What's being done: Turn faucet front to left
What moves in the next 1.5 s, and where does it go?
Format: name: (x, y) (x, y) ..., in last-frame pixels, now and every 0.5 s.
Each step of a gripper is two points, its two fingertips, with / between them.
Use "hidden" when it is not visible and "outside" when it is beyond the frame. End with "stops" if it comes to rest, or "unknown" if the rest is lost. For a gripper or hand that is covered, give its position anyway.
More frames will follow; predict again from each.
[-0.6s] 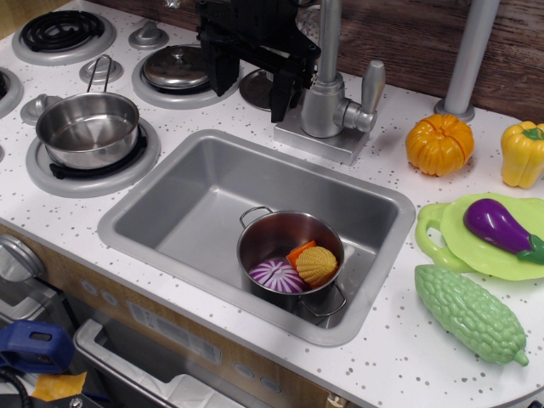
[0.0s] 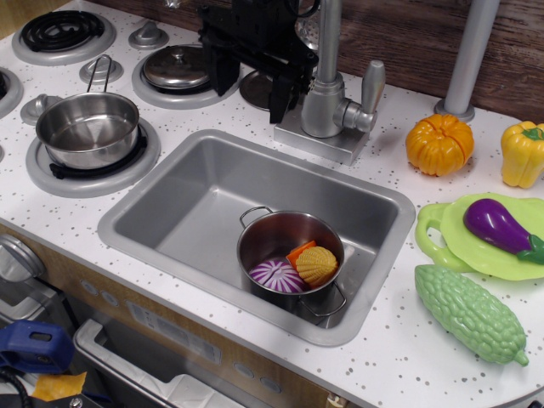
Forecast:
black gripper: (221, 95)/(276, 122) (229, 70)/(280, 95) (224, 57)/(261, 76) (218, 43)/(244, 57)

